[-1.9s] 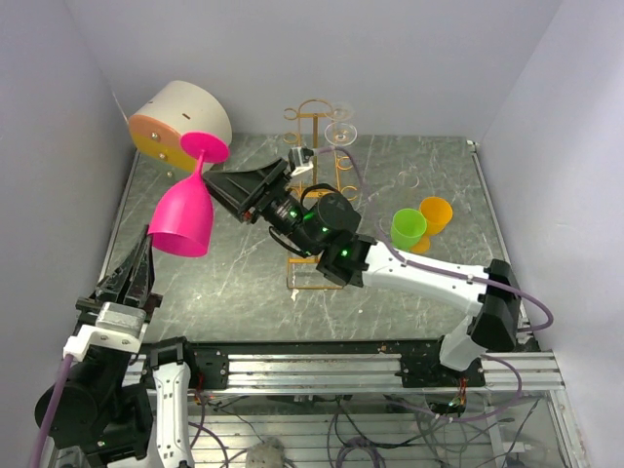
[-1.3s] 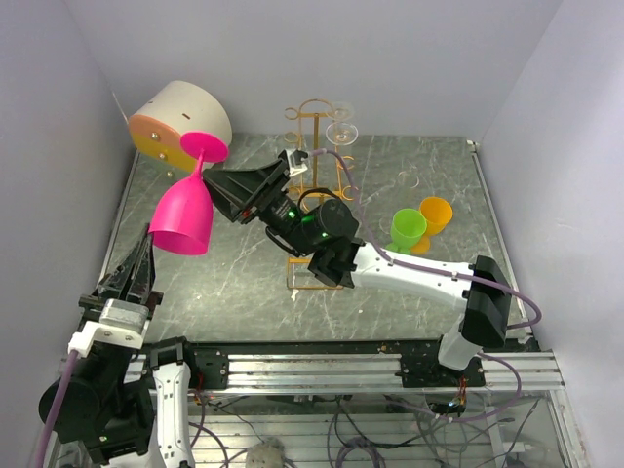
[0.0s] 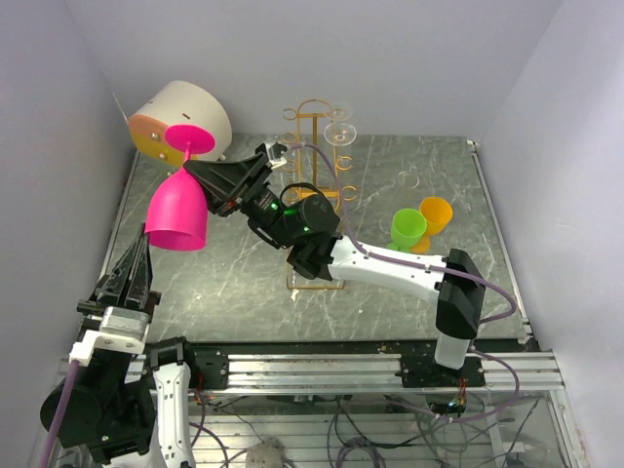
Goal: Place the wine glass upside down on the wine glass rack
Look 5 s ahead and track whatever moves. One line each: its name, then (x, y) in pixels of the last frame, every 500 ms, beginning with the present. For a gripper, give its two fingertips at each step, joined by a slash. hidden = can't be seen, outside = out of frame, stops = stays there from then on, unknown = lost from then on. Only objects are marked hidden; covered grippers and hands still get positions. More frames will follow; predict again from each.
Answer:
pink plastic wine glass: (179, 197) (179, 196) (178, 198) (178, 203) (185, 195) (256, 169) (362, 136) (381, 171) (380, 190) (367, 189) (356, 188)
robot's left gripper: (146, 223)/(146, 223) (146, 223)/(146, 223) (146, 223)/(146, 223) (133, 224)/(165, 233) (130, 238)/(171, 250) (131, 201)/(161, 209) (158, 198)/(184, 207) (160, 195)/(194, 204) (167, 201)/(199, 208) (171, 205)/(202, 212) (171, 205)/(202, 212)
robot's right gripper: (183, 166)/(178, 173) (183, 164)/(179, 168) (179, 163)/(178, 164) (177, 173)/(177, 174) (194, 156)/(194, 156) (253, 110)/(254, 110) (382, 99)/(384, 99) (410, 129)/(413, 129) (372, 164)/(374, 163) (358, 171)/(359, 170) (351, 171)/(352, 169)

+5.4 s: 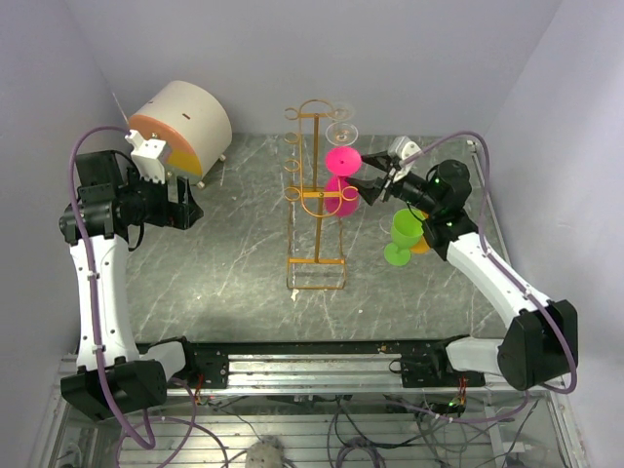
clear champagne flute: (400, 198) (400, 198) (400, 198) (400, 198) (400, 198) (400, 198) (400, 197) (425, 160) (431, 96) (345, 93) (257, 102)
robot's left gripper: (171, 205)/(202, 212) (174, 205)/(204, 212) (180, 206)/(208, 212) (184, 206)/(212, 214) (185, 206)/(213, 214) (185, 208)/(213, 216) (185, 208)/(213, 216) (176, 186)/(207, 191) (184, 177)/(209, 164) (212, 163)/(212, 133) (209, 144)/(202, 112)
robot's right gripper: (346, 177)/(359, 158) (373, 177)/(407, 158) (428, 157)/(447, 161) (423, 177)/(435, 181) (416, 179)/(428, 183) (412, 181)/(419, 183) (418, 187)/(420, 188) (451, 155)/(453, 155) (471, 102)/(473, 102) (354, 86)/(356, 86) (285, 115)/(288, 115)

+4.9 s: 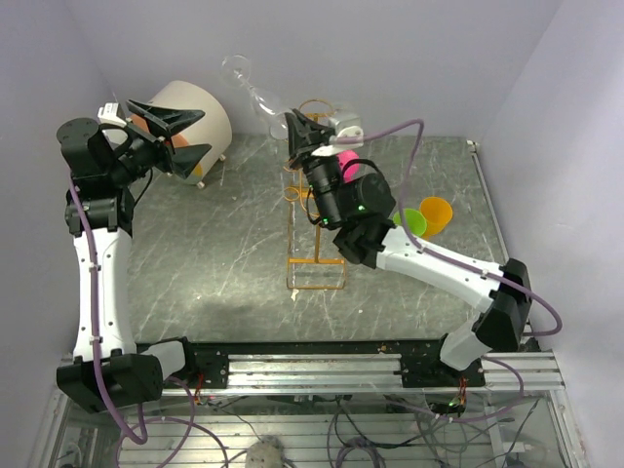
clear champagne flute: (260, 99) (243, 116) (226, 132) (210, 147) (208, 152) (208, 159) (208, 166) (204, 162) (196, 155) (195, 149) (221, 144)
robot's left gripper: (209, 145)/(203, 113) (207, 144)/(200, 114) (205, 145)/(200, 121) (204, 143)/(201, 128) (202, 140)/(200, 133) (203, 144)/(200, 135) (202, 144)/(200, 136) (200, 139)/(200, 139) (192, 114)/(192, 114) (184, 115)/(184, 115) (230, 122)/(230, 122)
robot's right gripper: (290, 110)/(292, 109) (262, 140)/(265, 139) (234, 158)/(236, 157) (234, 159)/(237, 158) (231, 163)/(234, 162) (230, 174)/(232, 173) (230, 181)/(233, 180) (230, 183)/(232, 182) (203, 211)/(236, 188) (240, 223)/(275, 198) (277, 201)/(316, 185)

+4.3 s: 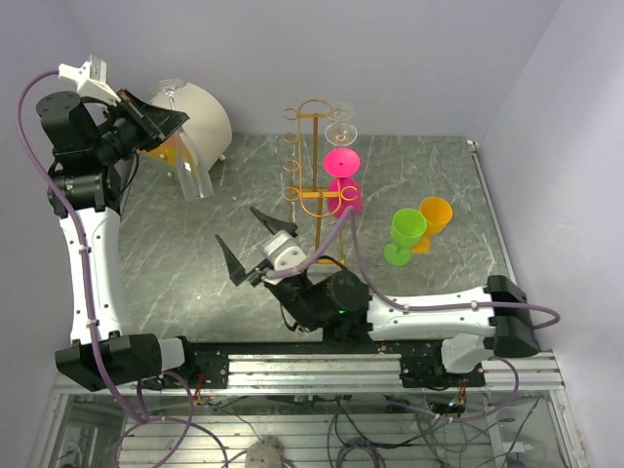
clear champagne flute: (187, 150) (213, 145) (239, 141) (254, 136) (265, 136) (275, 136) (278, 138) (281, 141) (283, 142) (284, 146) (284, 147)
robot's left gripper: (184, 115)/(184, 115) (218, 125)/(218, 125) (250, 119)/(250, 119) (271, 111)/(271, 111) (283, 114)/(283, 114) (287, 117)/(287, 117) (291, 122)/(291, 122) (291, 124)/(291, 124) (291, 124)/(291, 124) (295, 130)/(295, 130) (295, 131)/(295, 131)
robot's right gripper: (217, 232)/(249, 207) (271, 204)/(310, 185) (334, 178)/(371, 172) (353, 166)/(390, 165) (395, 171)/(429, 178) (396, 177)/(430, 185) (394, 175)/(428, 184) (405, 163)/(433, 176) (402, 171)/(429, 183) (424, 194)/(451, 209) (439, 213)/(465, 230)

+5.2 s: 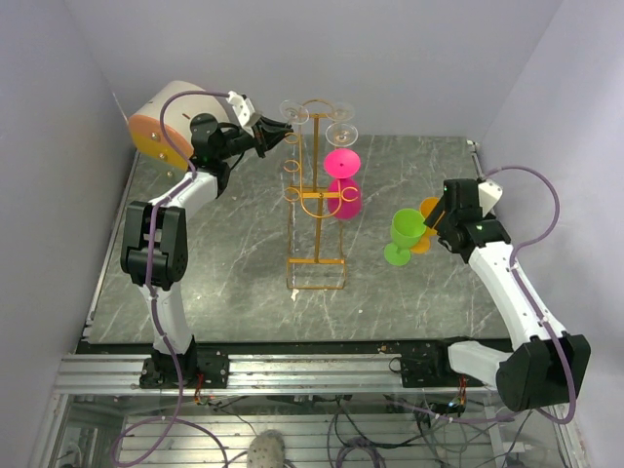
orange plastic wine glass: (431, 221) (430, 223) (428, 225) (441, 208) (461, 161) (420, 100) (300, 118) (266, 144) (233, 169) (228, 163) (225, 157)
robot's left gripper: (294, 131)/(294, 131) (294, 131)/(294, 131) (294, 132)/(294, 132) (294, 133)/(297, 139) (286, 133)/(299, 158) (246, 145)/(267, 173) (201, 133)/(235, 152) (222, 166)/(232, 145) (225, 141)/(227, 116) (225, 133)/(226, 116) (225, 127)/(225, 124)
robot's right gripper: (438, 221)/(462, 236) (440, 222)/(457, 233) (445, 229)/(446, 230) (464, 212)/(465, 213) (484, 164)/(485, 165) (457, 89)/(458, 89) (328, 108)/(329, 107) (278, 156)/(279, 155) (253, 172)/(255, 171) (245, 168)/(247, 167) (240, 166)/(242, 165)

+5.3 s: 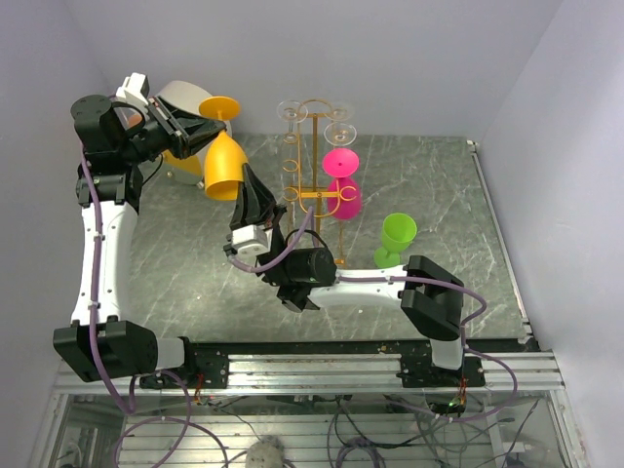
orange plastic wine glass: (224, 156) (221, 163) (217, 171) (214, 178) (240, 160) (253, 153) (263, 152) (266, 154) (269, 157) (272, 159) (274, 158)
robot's left gripper: (225, 127)/(225, 125) (226, 126)/(226, 126) (223, 112)/(223, 112) (222, 149)/(222, 149) (253, 137)/(253, 137) (268, 137)/(268, 137) (272, 135)/(272, 135) (275, 138)/(275, 138) (279, 144)/(279, 144) (283, 146)/(283, 146) (286, 144)/(286, 144)
robot's right gripper: (239, 166)/(241, 166) (236, 171)/(242, 169) (225, 204)/(277, 178) (266, 178)/(327, 158) (364, 166)/(418, 160) (366, 183)/(417, 179) (380, 181)/(428, 180) stops

